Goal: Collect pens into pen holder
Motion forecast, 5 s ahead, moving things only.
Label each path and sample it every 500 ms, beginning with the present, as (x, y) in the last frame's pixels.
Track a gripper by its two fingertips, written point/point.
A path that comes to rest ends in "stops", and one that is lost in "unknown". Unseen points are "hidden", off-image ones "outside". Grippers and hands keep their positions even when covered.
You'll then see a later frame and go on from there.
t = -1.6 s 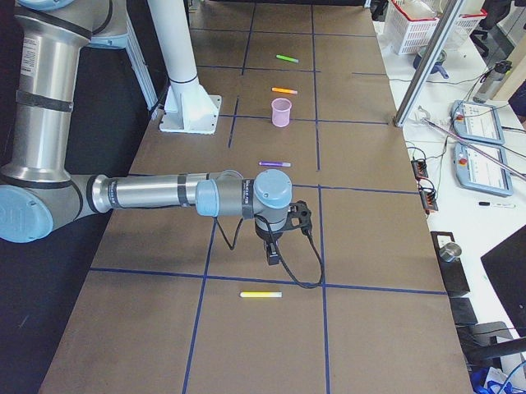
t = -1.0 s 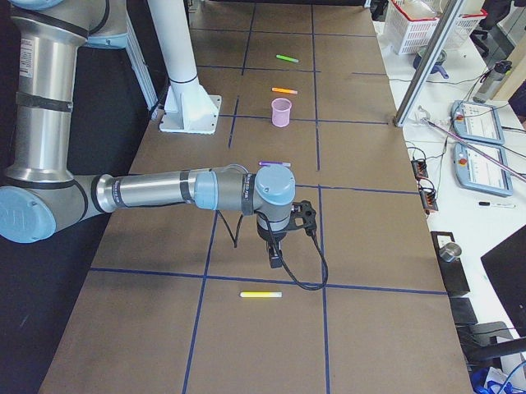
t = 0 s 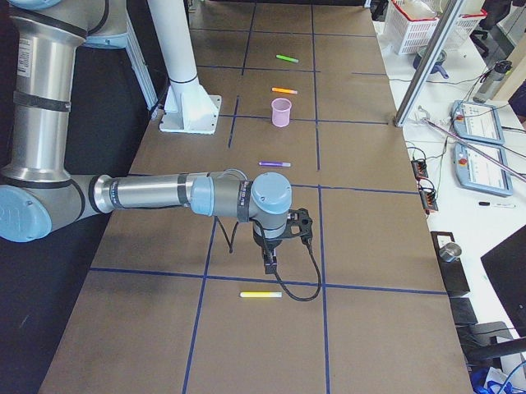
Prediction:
robot's left gripper: outside outside (281, 3)/(276, 7) (281, 24)/(276, 30) (288, 39)/(283, 46) (289, 52)/(284, 57) (287, 58)/(284, 62) (287, 60)/(284, 63) (288, 60)/(285, 63) (287, 60)/(286, 62) (291, 60)/(290, 61)
robot's right gripper: (265, 239)/(269, 268) (266, 233)/(269, 262) (265, 228)/(270, 256) (264, 229)/(268, 257) stops

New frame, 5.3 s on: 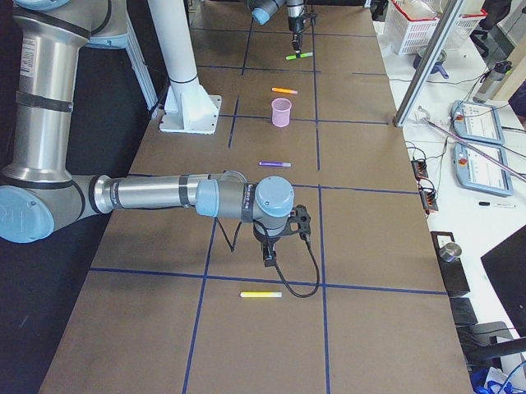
green pen: (299, 56) (289, 71) (283, 82) (291, 87) (289, 97) (282, 110) stops
robot's left gripper: (299, 60)/(298, 61) (290, 75)/(289, 76) (281, 89)/(280, 90) (293, 86)/(292, 87) (292, 97)/(292, 98) (291, 96)/(289, 100) (291, 86)/(286, 89) (297, 82)/(293, 87) (302, 68)/(301, 77) (297, 57)/(294, 68) (295, 55)/(292, 67)
robot's right gripper: (263, 231)/(267, 259) (263, 231)/(267, 259) (264, 230)/(269, 258) (265, 230)/(270, 258) (265, 230)/(270, 258) (264, 231)/(269, 259) (266, 248)/(271, 276) (271, 272)/(275, 298) (268, 278)/(270, 305) (266, 282)/(267, 308) (263, 281)/(265, 306)

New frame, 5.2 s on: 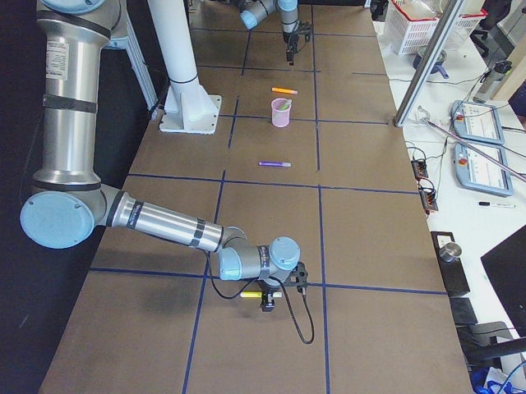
yellow pen: (261, 295) (261, 295) (261, 293) (265, 280) (279, 233) (287, 177) (292, 123) (285, 98) (284, 102) (284, 105) (283, 109)
robot's right gripper: (262, 282)/(264, 305) (261, 287)/(262, 299) (263, 290)/(263, 295) (266, 278)/(267, 283) (281, 232)/(282, 237) (293, 165)/(294, 170) (295, 121)/(295, 125) (286, 96)/(286, 99) (283, 95)/(283, 98) (284, 95)/(284, 101) (283, 84)/(283, 99)

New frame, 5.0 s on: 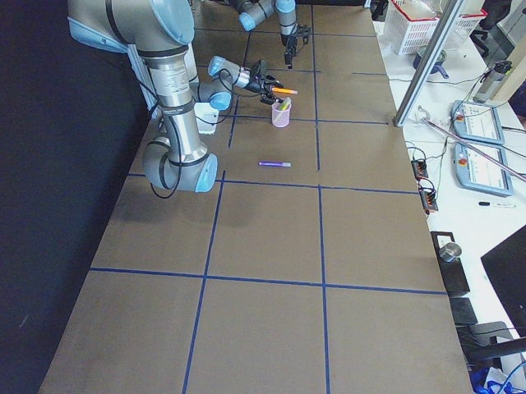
orange pen: (284, 90) (284, 90) (284, 90) (284, 90) (284, 90) (285, 90) (285, 90) (286, 86) (287, 78) (289, 79) (290, 85)
robot's left gripper: (293, 62)/(289, 73) (290, 76)/(287, 86) (288, 84)/(285, 92) (289, 88)/(286, 95) (288, 90)/(286, 96) (287, 92)/(286, 95) (287, 93)/(286, 95) (288, 85)/(288, 86) (290, 76)/(289, 77) (289, 80)/(289, 81) (294, 88)/(293, 89)
robot's right gripper: (283, 84)/(283, 99) (276, 82)/(275, 100) (275, 99)/(274, 119) (275, 133)/(273, 151) (273, 144)/(273, 161) (273, 142)/(273, 159) (273, 139)/(273, 157) (274, 139)/(274, 158) (275, 143)/(275, 162) stops

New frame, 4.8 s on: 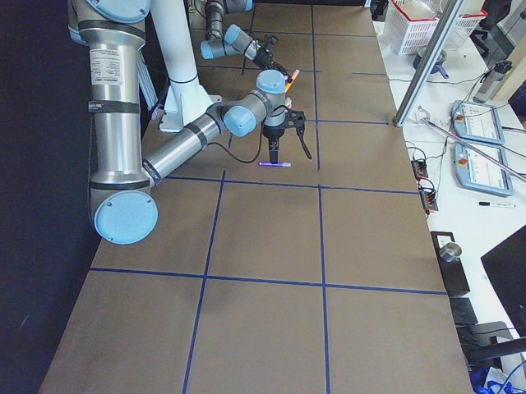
orange pen: (291, 81) (288, 91) (285, 101) (283, 109) hidden hidden hidden hidden hidden hidden hidden
purple pen: (275, 164) (275, 164) (275, 164) (275, 164) (275, 164) (275, 164) (275, 164) (275, 164) (275, 164) (275, 159) (278, 147)
robot's left gripper: (293, 85)/(293, 85) (292, 91)/(292, 92) (289, 92)/(289, 94) (284, 83)/(280, 85) (290, 79)/(286, 82) (290, 72)/(286, 79) (289, 69)/(285, 77) stops
robot's right gripper: (275, 144)/(275, 163) (275, 146)/(275, 165) (275, 147)/(275, 166) (278, 147)/(277, 166) (282, 140)/(280, 157) (285, 140)/(283, 155) (284, 151)/(282, 164) (280, 154)/(278, 166) (278, 155)/(277, 166) (277, 159)/(276, 167) (277, 163)/(276, 166)

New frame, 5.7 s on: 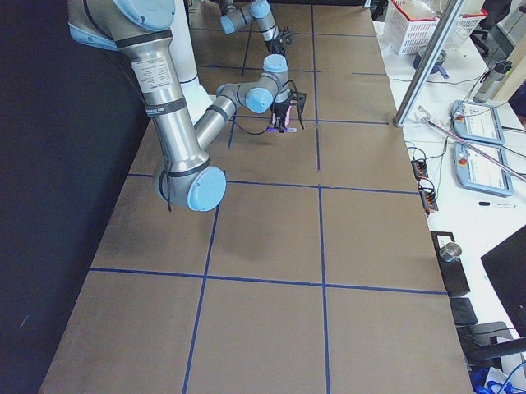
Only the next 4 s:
purple pen: (281, 130) (279, 106) (280, 94) (283, 91) (284, 93) (284, 95) (283, 98) (283, 104) (282, 108)
robot's left gripper: (286, 67)/(283, 77) (290, 60)/(285, 71) (293, 54)/(288, 64) stops
robot's right gripper: (282, 130)/(282, 133) (281, 99)/(281, 102) (283, 94)/(283, 97) (286, 90)/(285, 93) (286, 91)/(285, 94) (286, 95)/(285, 97) (286, 98)/(286, 101) (286, 90)/(284, 100) (285, 84)/(283, 100)

